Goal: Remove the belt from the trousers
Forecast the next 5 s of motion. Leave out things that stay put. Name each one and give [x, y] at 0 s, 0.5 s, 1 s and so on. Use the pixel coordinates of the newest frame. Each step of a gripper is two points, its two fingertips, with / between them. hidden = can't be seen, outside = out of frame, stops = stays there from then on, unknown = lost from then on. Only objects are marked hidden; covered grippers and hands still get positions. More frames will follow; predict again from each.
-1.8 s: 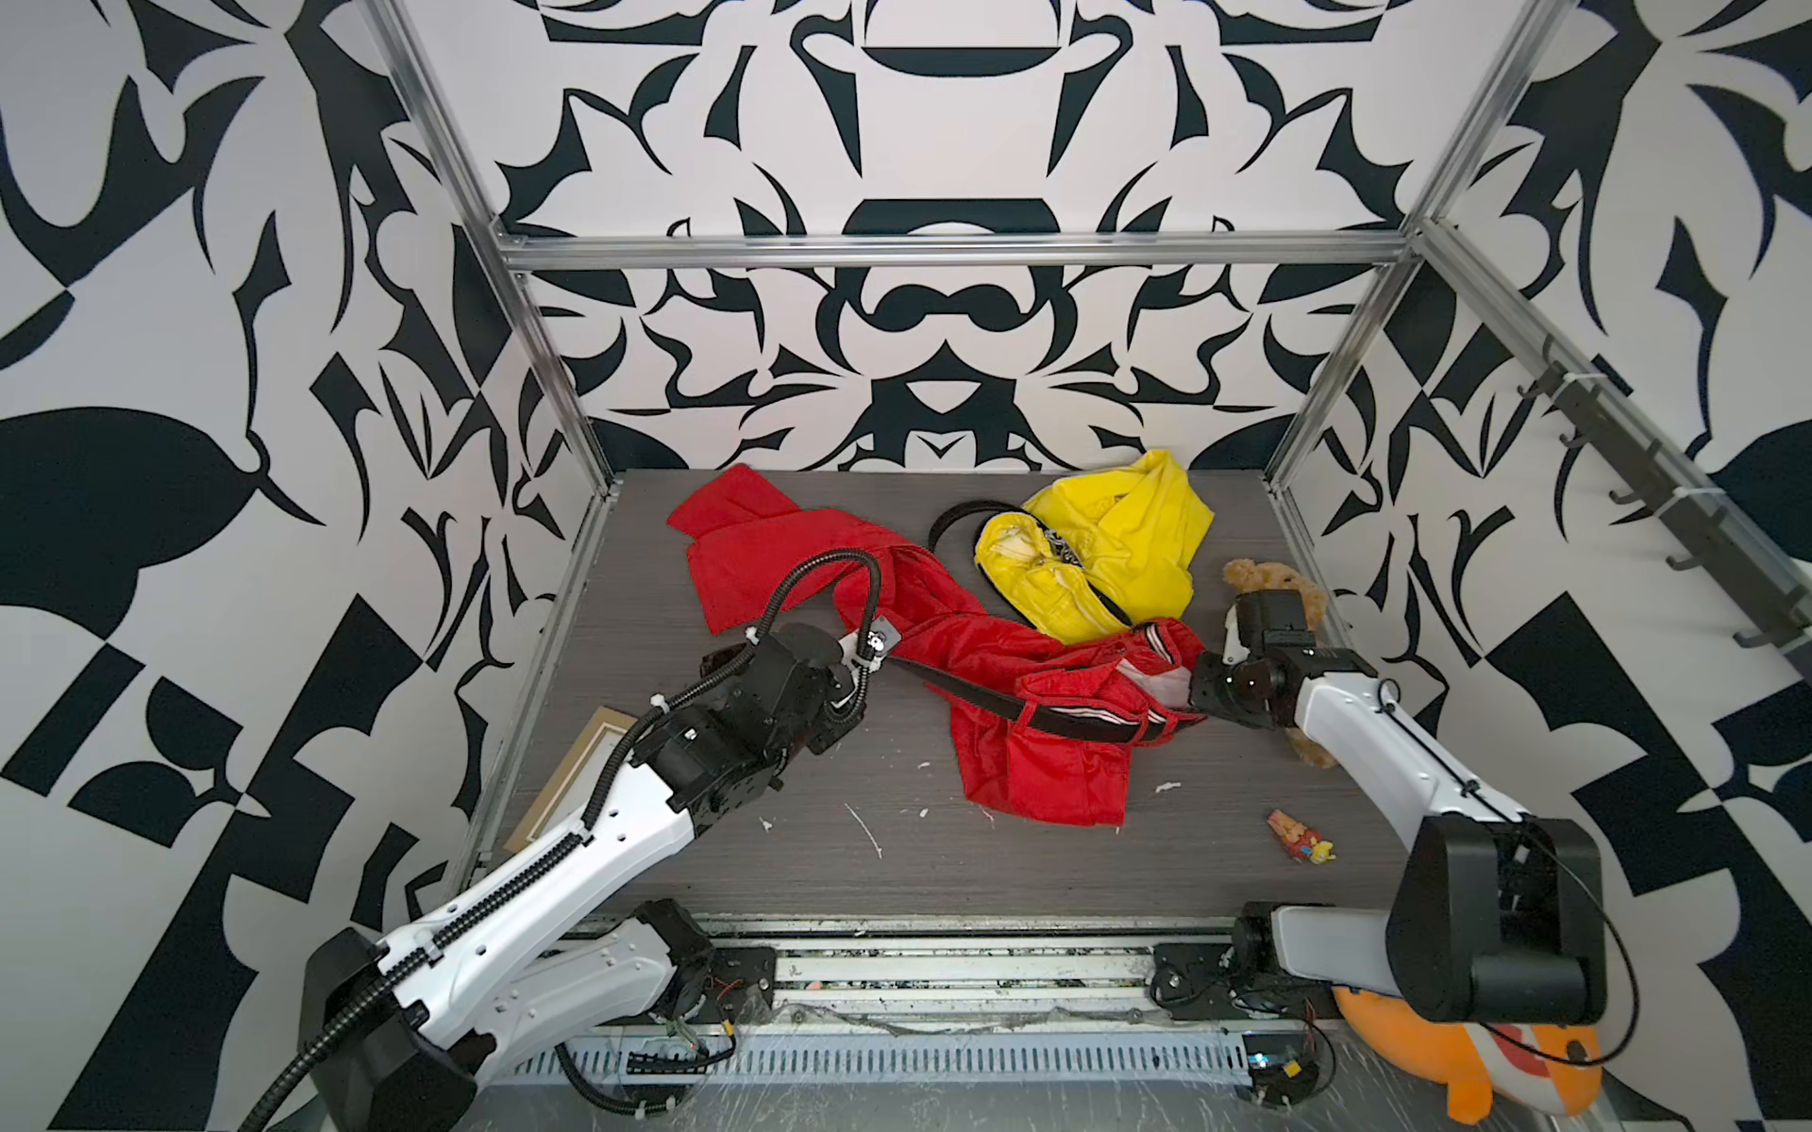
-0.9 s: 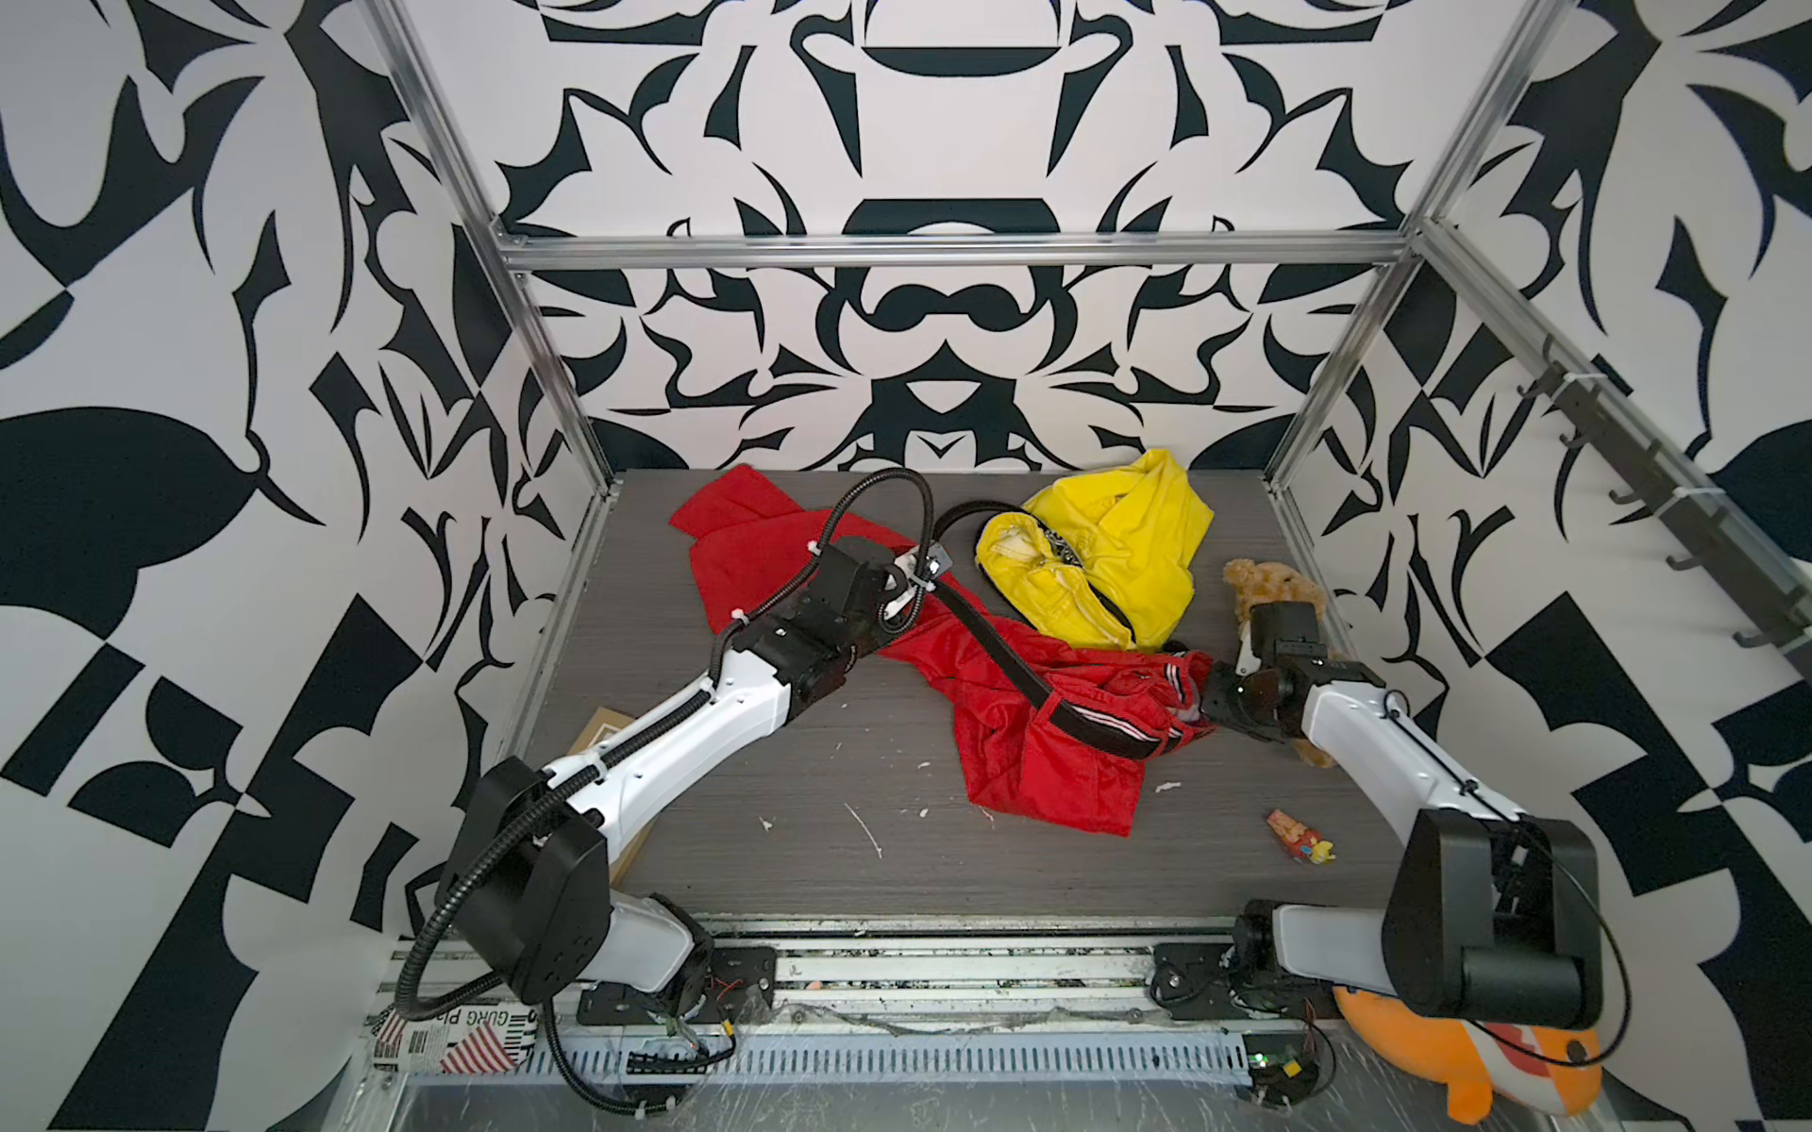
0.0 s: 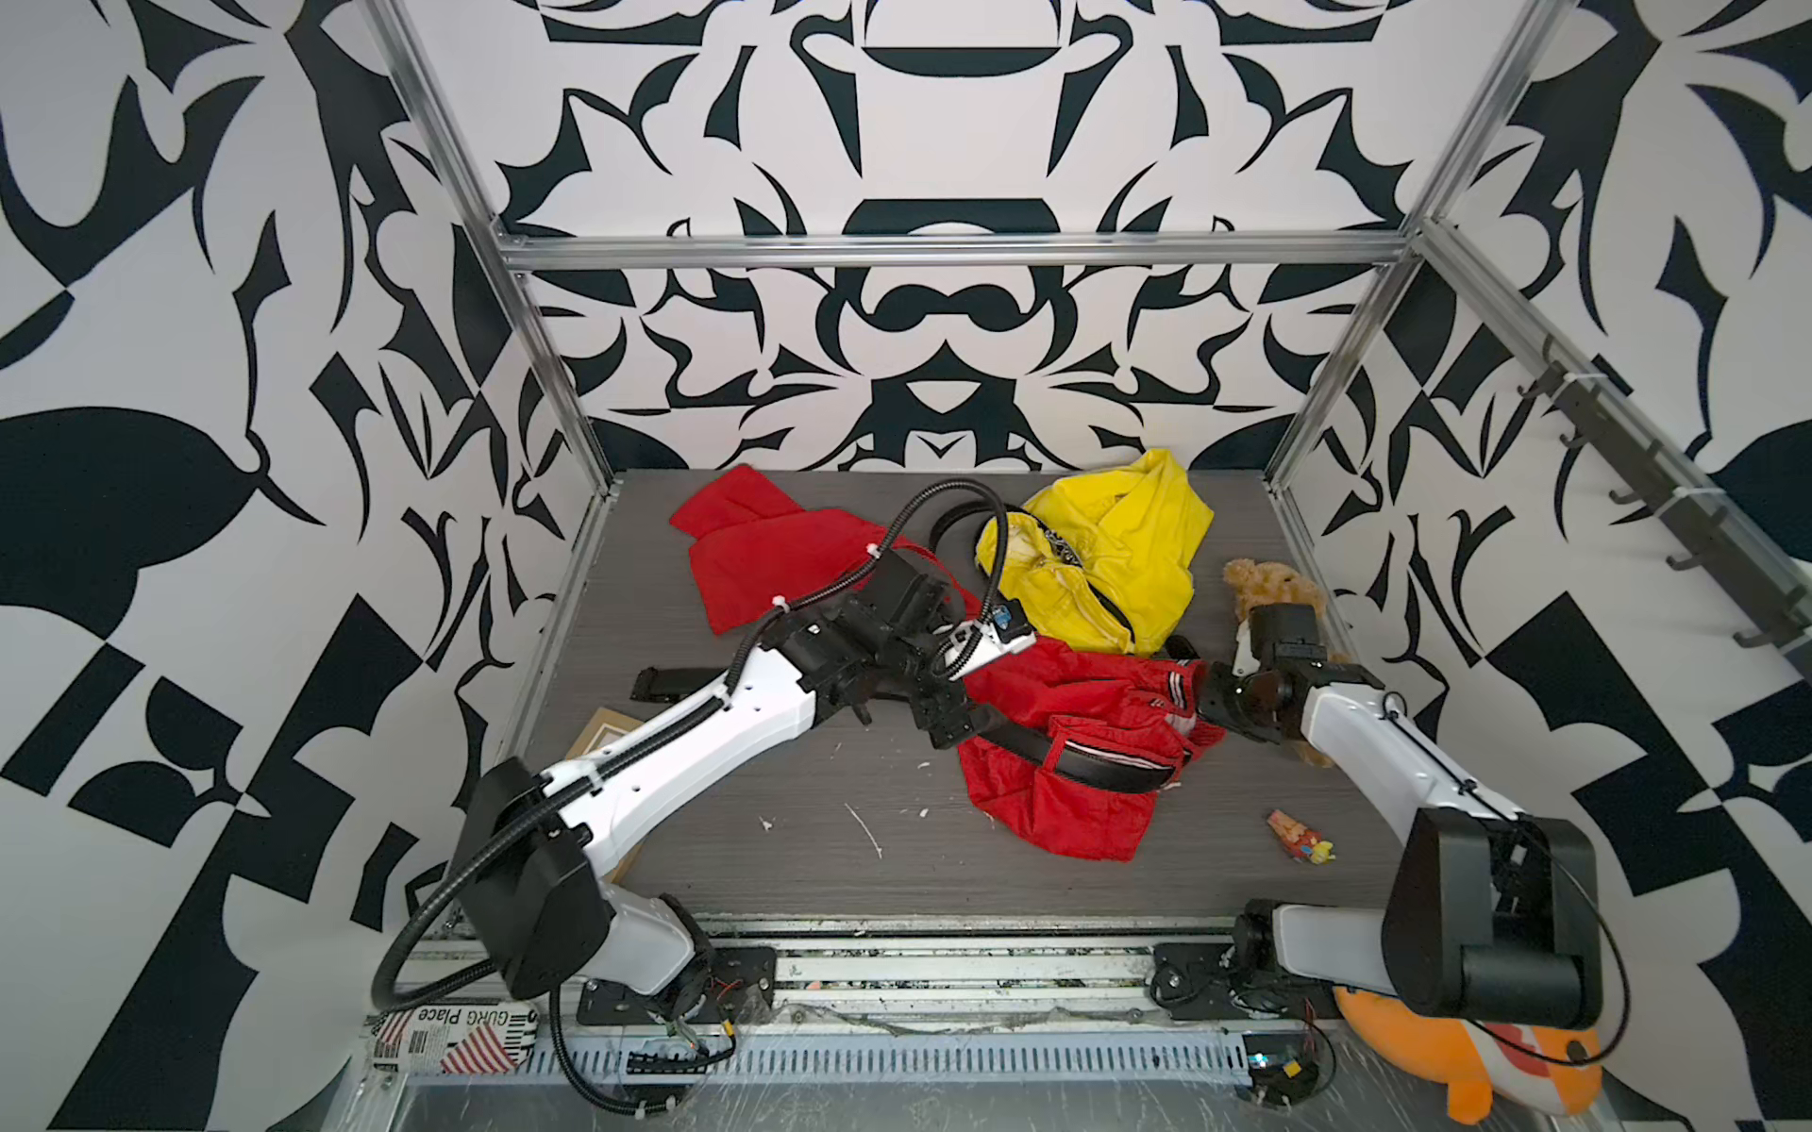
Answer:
red trousers: [951, 657] [951, 657] [951, 659] [951, 662] [950, 661] [941, 655] [934, 645] [934, 640] [938, 632] [940, 623] [940, 617]
long black belt: [900, 702] [900, 704] [902, 709] [903, 714] [896, 718] [867, 723] [855, 696] [844, 623] [819, 584] [798, 537] [776, 481]
left gripper: [991, 713]/[982, 727] [1029, 739]/[1019, 753] [1047, 759]/[1036, 772] [1052, 773]/[1040, 784] [1040, 771]/[1029, 783] [1006, 741]/[1002, 754] [937, 676]/[940, 688] [861, 583]/[864, 594] [820, 529]/[823, 540] [787, 470]/[789, 482] [743, 405]/[746, 416]

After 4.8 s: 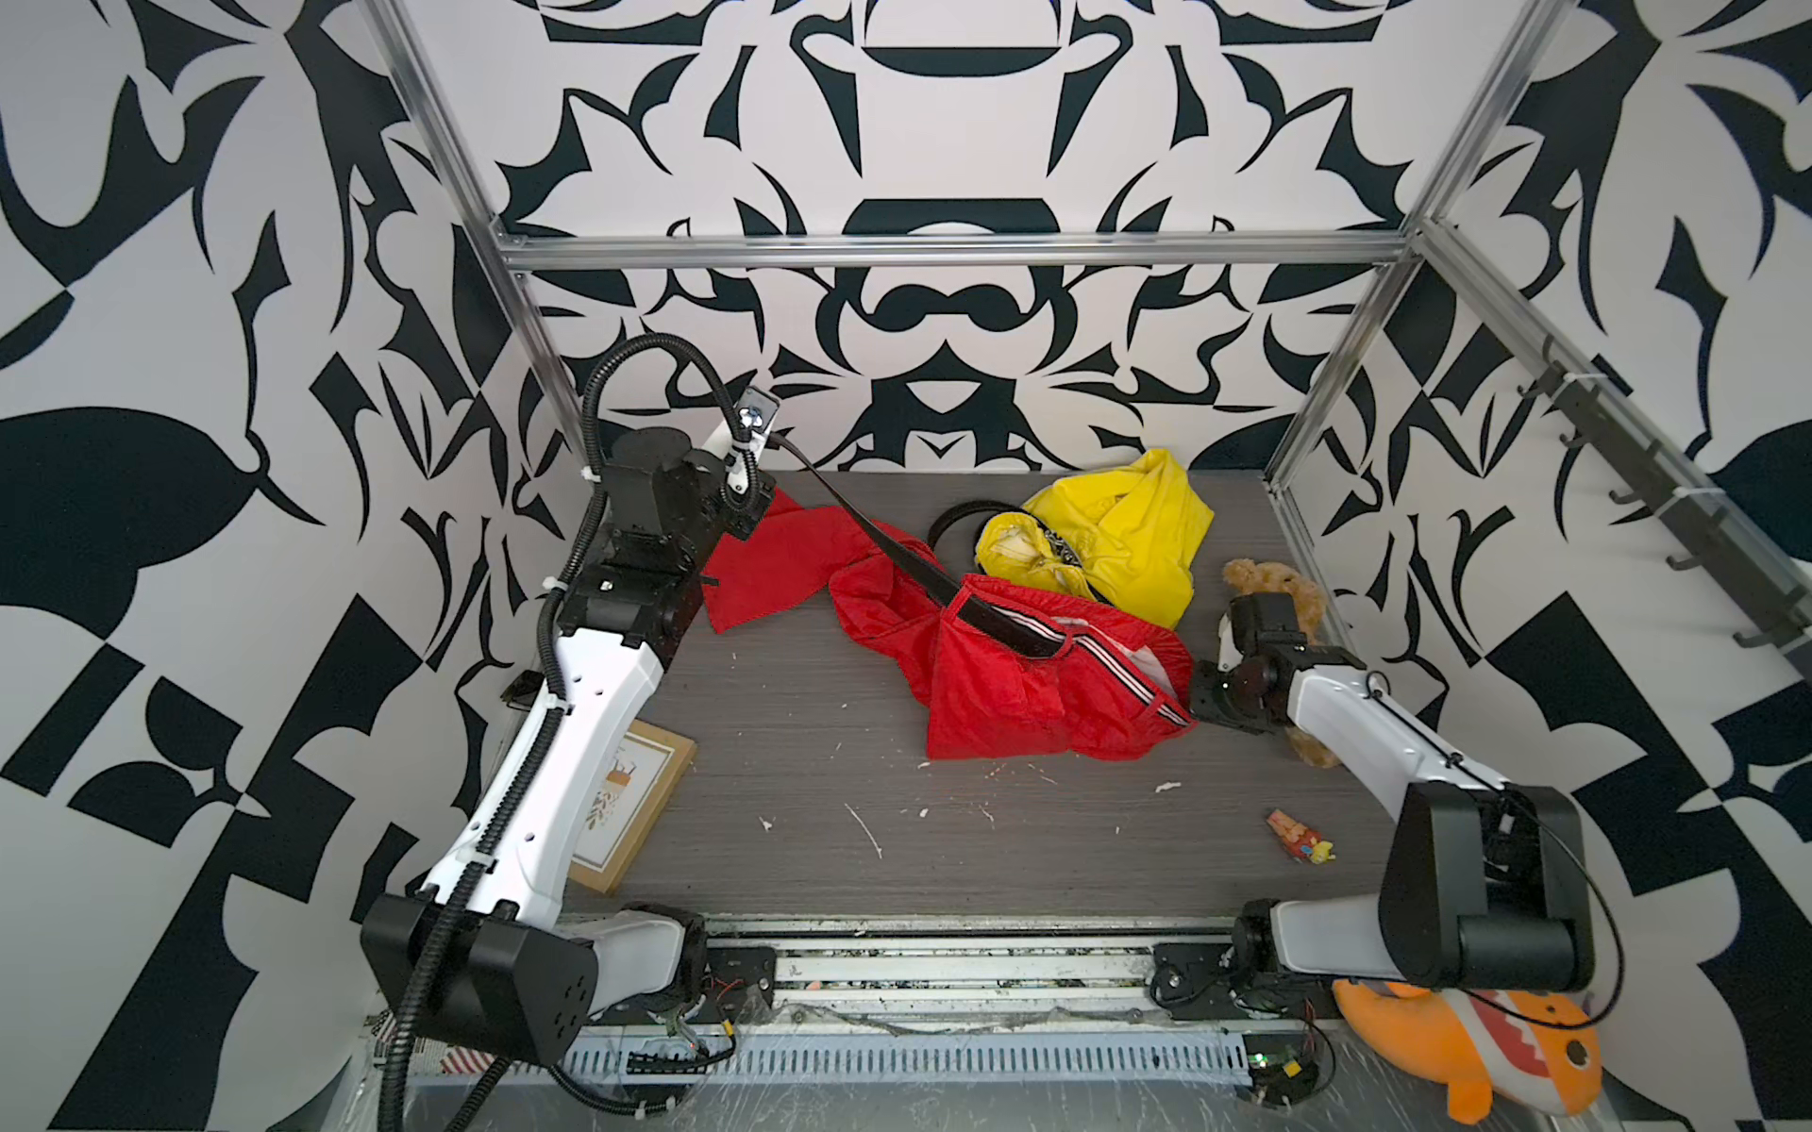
red trousers: [940, 617] [941, 619] [952, 641] [980, 691] [980, 691] [980, 691] [948, 677] [909, 659] [876, 646] [868, 650] [857, 642]
long black belt: [787, 504] [760, 451] [750, 423] [778, 457] [762, 536] [736, 559] [730, 562] stops
left gripper: [770, 433]/[773, 444] [705, 359]/[708, 371] [660, 285]/[663, 297] [667, 294]/[673, 308] [706, 459]/[709, 473] [686, 515]/[687, 541] [706, 530]/[706, 565] [738, 542]/[738, 584] [799, 572]/[795, 620] [954, 667]/[934, 715] [1004, 721]/[983, 755]
right gripper: [1189, 693]/[1189, 707] [1201, 693]/[1201, 708] [1216, 691]/[1216, 711] [1217, 681]/[1217, 716] [1198, 677]/[1198, 714] [1159, 710]/[1161, 731] [1050, 670]/[1054, 686] [926, 609]/[931, 624] [861, 559]/[868, 580] [1018, 572]/[1028, 616] [1098, 640]/[1104, 682]

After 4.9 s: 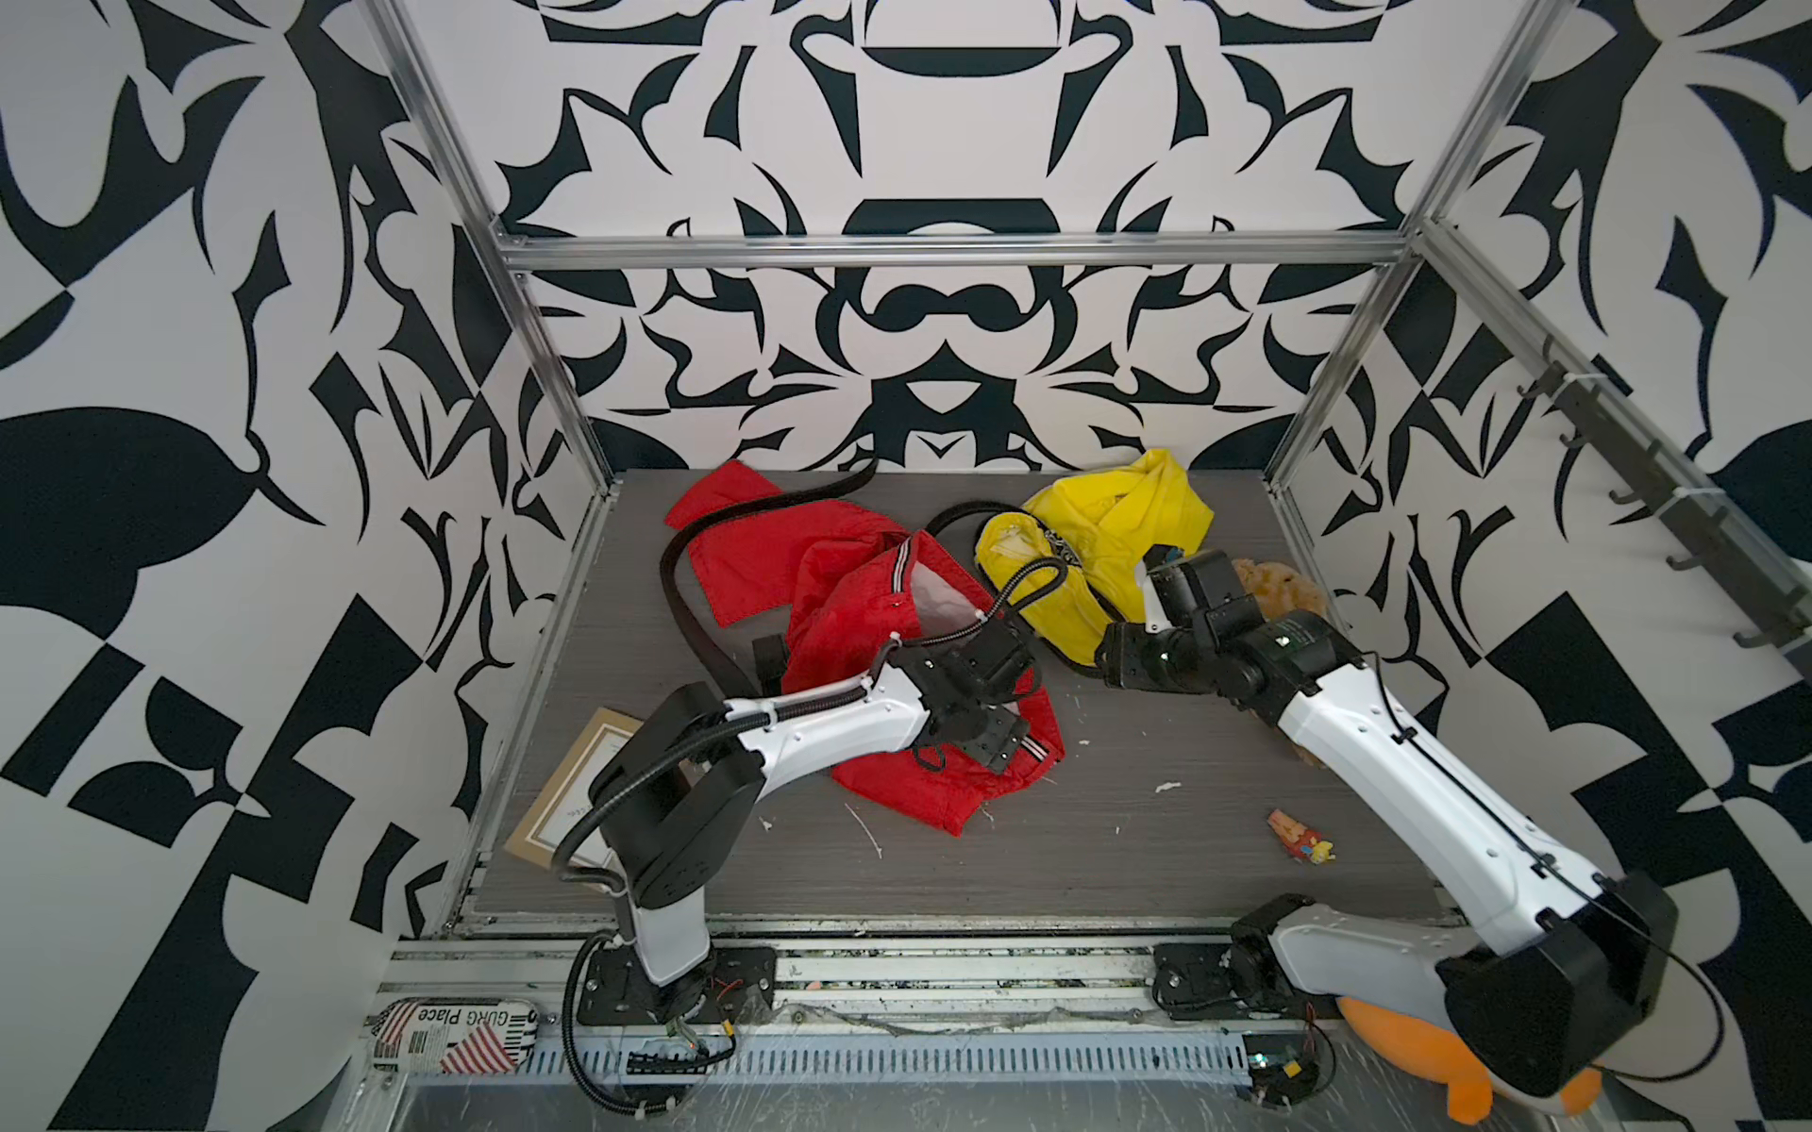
red trousers: [864, 648] [830, 620] [807, 606] [789, 606] [782, 606] [776, 606] stops
long black belt: [722, 569] [708, 560] [696, 558] [690, 558] stops
yellow trousers: [1098, 558] [1098, 558] [1098, 558] [1098, 558] [1098, 558] [1098, 558] [1098, 558] [1096, 572] [1077, 628] [1071, 657] [1073, 667]
black belt with metal buckle: [1036, 574] [1036, 574] [1036, 574] [1036, 574] [1036, 574] [1036, 574] [1036, 574] [1030, 594] [1020, 655] [1024, 675] [1021, 687]
left gripper: [1022, 733]/[999, 770] [932, 671]/[917, 696] [902, 657]/[890, 682] [881, 659]/[867, 686] [924, 655]/[912, 692] [968, 651]/[957, 699] [906, 682]/[897, 722] [906, 676]/[900, 719] [946, 662]/[937, 715] [946, 660]/[935, 711] [971, 677]/[961, 723]
right gripper: [1101, 640]/[1107, 682] [1084, 640]/[1090, 682] [1079, 636]/[1085, 679] [1081, 630]/[1087, 672] [1080, 601]/[1086, 640] [1079, 572]/[1084, 608] [1093, 631]/[1098, 659] [1090, 665]/[1098, 688] [1069, 718]/[1078, 746] [1046, 674]/[1057, 709] [1045, 701]/[1056, 733]

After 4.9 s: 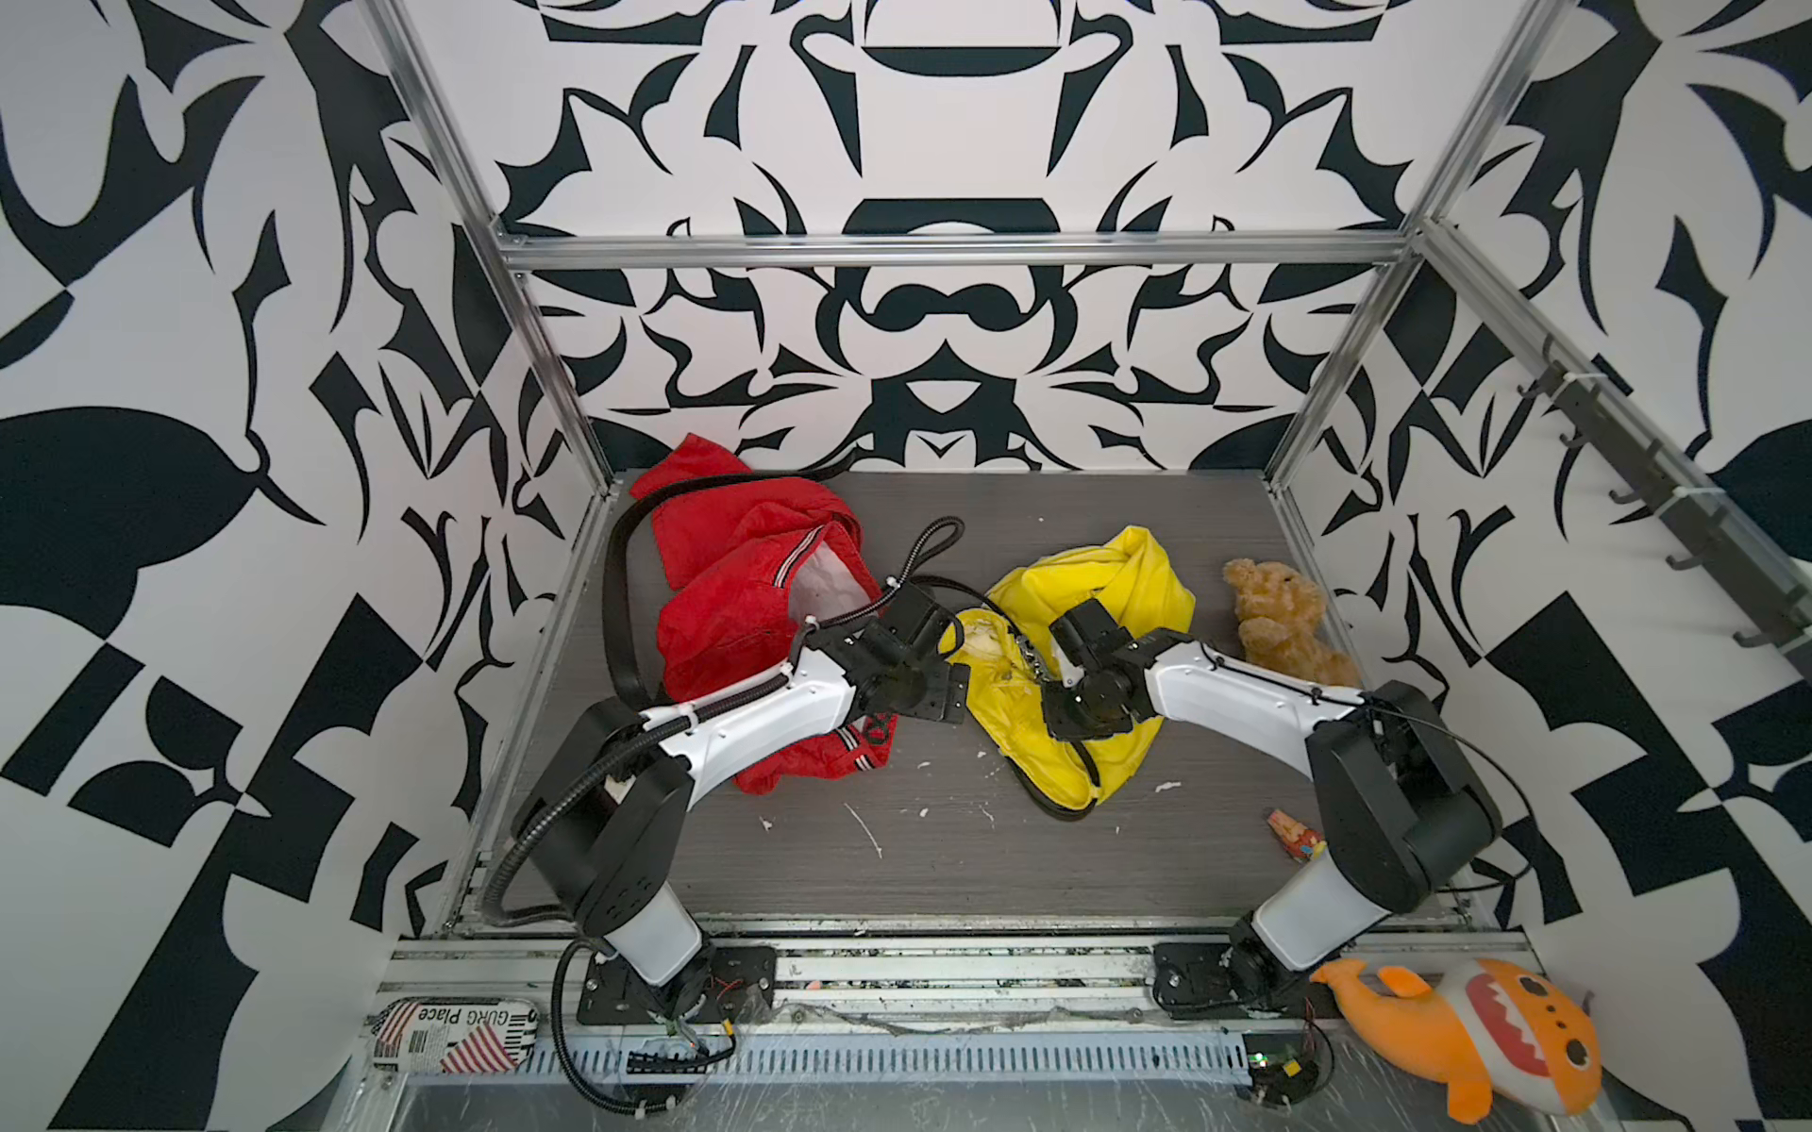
yellow trousers: [1070, 665] [1083, 676] [1074, 667] [1039, 640] [1039, 668] [1045, 674] [1045, 674] [1051, 674] [1014, 622] [993, 671] [1004, 774]
black belt with metal buckle: [1022, 685] [1014, 695] [997, 669] [974, 608] [991, 591] [991, 594] [991, 594] [993, 588] [1017, 503] [1012, 574] [1048, 728]
left gripper: [968, 674]/[957, 722] [984, 689]/[976, 727] [976, 633]/[968, 666] [971, 541]/[960, 577] [999, 566]/[977, 606] [1008, 623]/[977, 654] [997, 636]/[966, 665] [987, 631]/[958, 658] [1010, 535]/[982, 561] [1005, 607]/[979, 631] [1002, 754]/[987, 774]
right gripper: [1045, 705]/[1056, 736] [1047, 689]/[1056, 723] [1075, 668]/[1082, 699] [1082, 682]/[1087, 710] [1053, 705]/[1062, 736] [1076, 671]/[1082, 707] [1078, 668]/[1084, 707] [1110, 639]/[1113, 678] [1036, 663]/[1037, 697] [1038, 665]/[1042, 701] [1092, 639]/[1098, 681]

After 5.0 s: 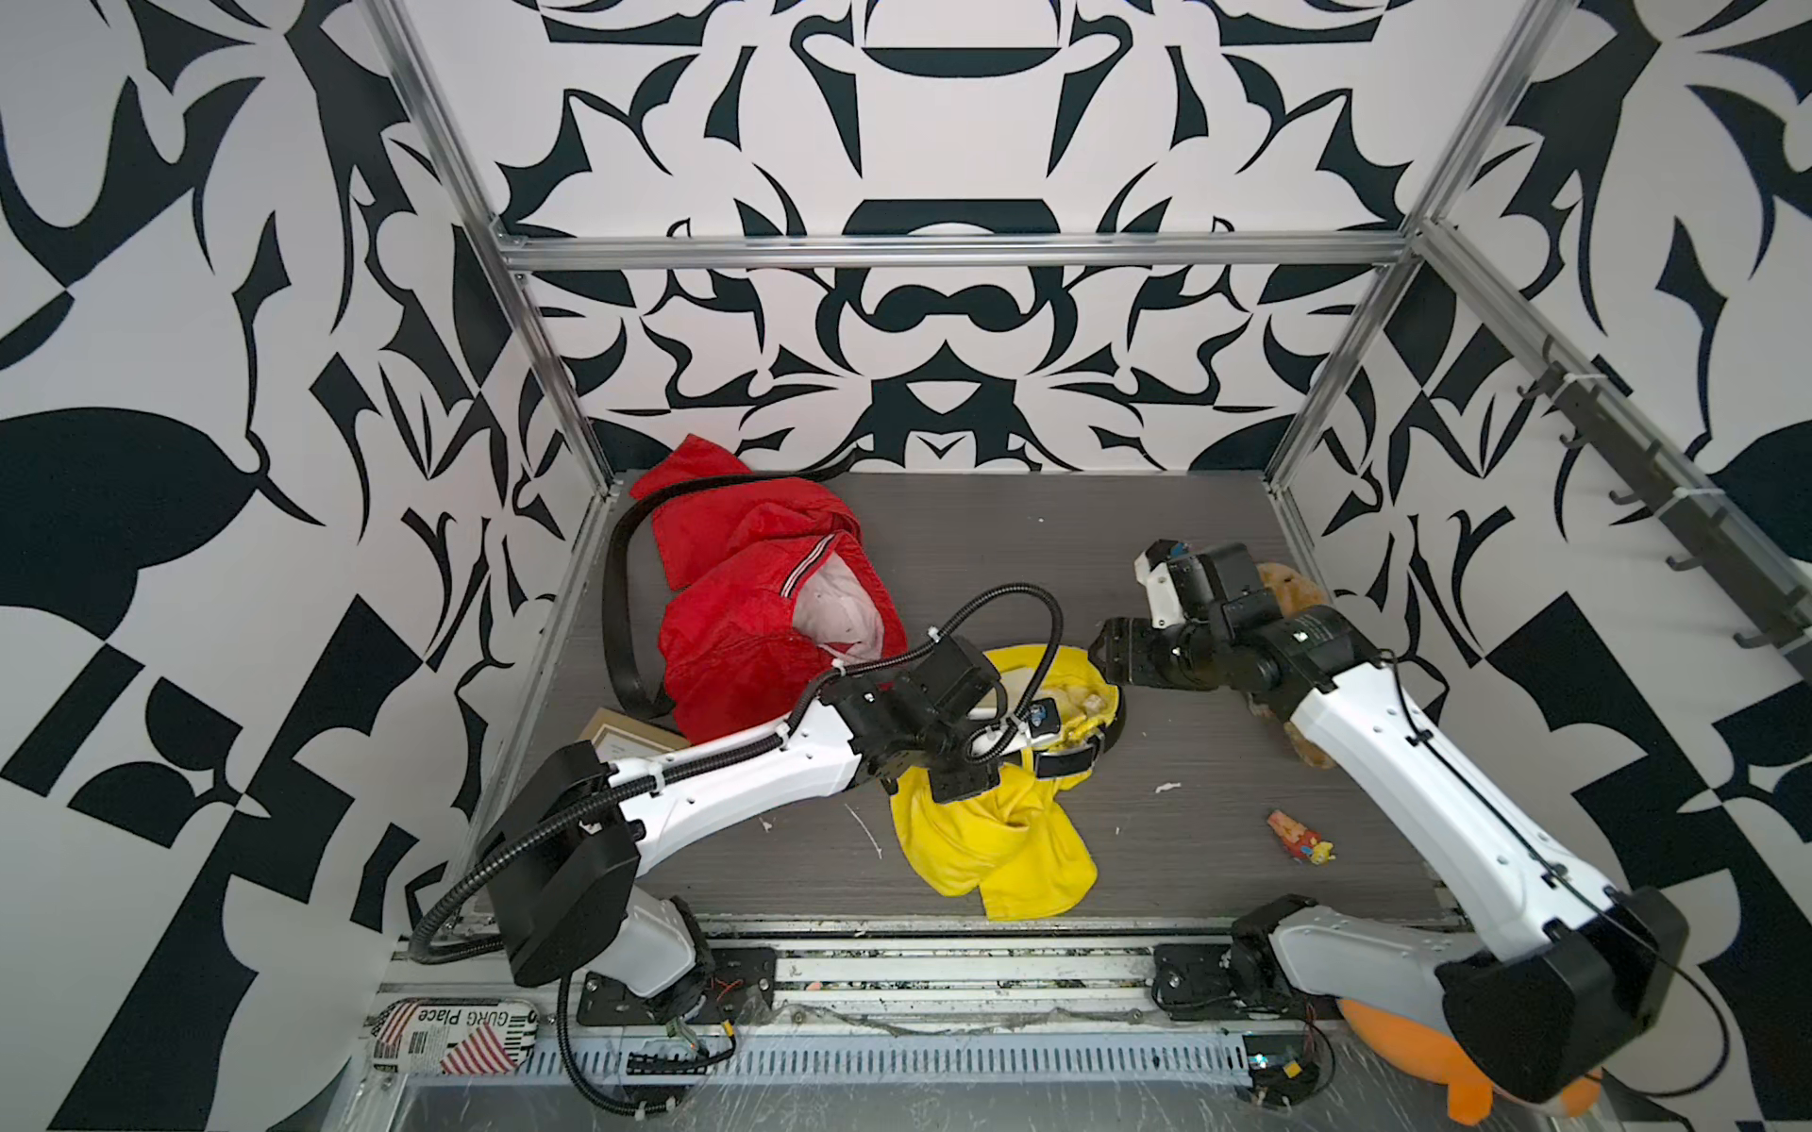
yellow trousers: [1005, 781] [1014, 705] [1023, 629] [1041, 597] [1058, 617] [1044, 637] stops
black belt with metal buckle: [1050, 739] [1054, 634] [1057, 529] [1071, 537] [1083, 648] [1054, 688] [1048, 691] [1048, 691] [1048, 688] [1040, 683] [1025, 678]
left gripper: [1002, 764]/[988, 784] [1013, 655]/[999, 674] [1025, 545]/[1010, 565] [1025, 562]/[1012, 582] [1011, 689]/[1000, 707] [991, 725]/[980, 737] [977, 722]/[965, 733] [980, 719]/[968, 730] [980, 716]/[968, 728] [980, 696]/[968, 710] [961, 685]/[946, 705]
right gripper: [1096, 637]/[1101, 679] [1109, 579]/[1114, 612] [1122, 521]/[1126, 545] [1145, 558]/[1149, 578] [1160, 670]/[1166, 692] [1126, 691]/[1134, 718] [1050, 753]/[1070, 781] [1030, 767]/[1050, 795] [1028, 762]/[1048, 788] [1033, 756]/[1053, 784] [1042, 743]/[1066, 774]

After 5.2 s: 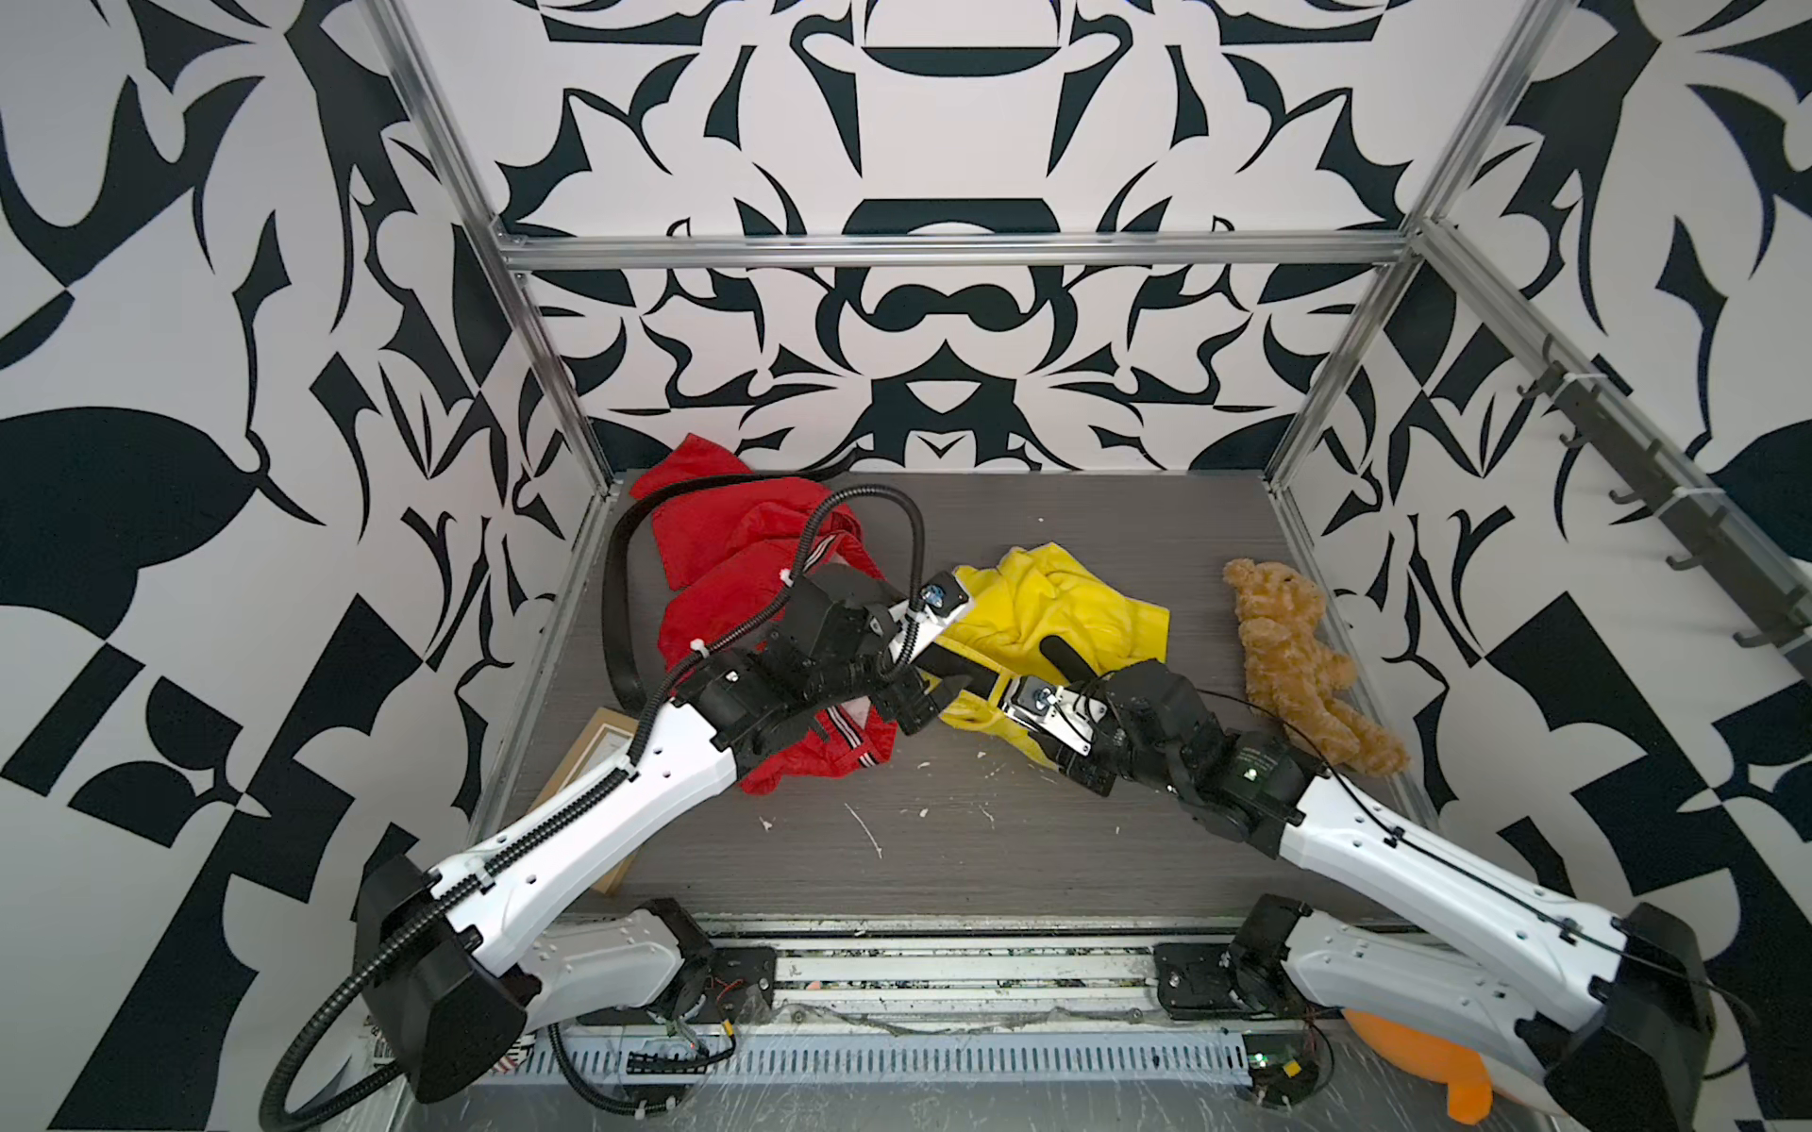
black belt with metal buckle: [1019, 676] [1014, 651] [1026, 638] [1017, 628] [1016, 625] [1040, 632] [1046, 634] [1032, 645] [1008, 657] stops
left gripper: [954, 682]/[937, 705] [1002, 722]/[982, 747] [998, 672]/[984, 698] [962, 648]/[951, 679] [958, 653]/[946, 688] [1002, 642]/[988, 671] [1011, 642]/[995, 670] [993, 659]/[977, 687] [965, 676]/[951, 705] stops
right gripper: [1045, 739]/[1070, 770] [1050, 699]/[1076, 733] [1051, 685]/[1074, 720] [1052, 668]/[1070, 700] [1050, 662]/[1070, 697] [1048, 660]/[1070, 701] [1052, 658]/[1075, 706] [1040, 663]/[1073, 717] [1019, 669]/[1067, 722] [1013, 682]/[1057, 725] [1005, 702]/[1042, 739]

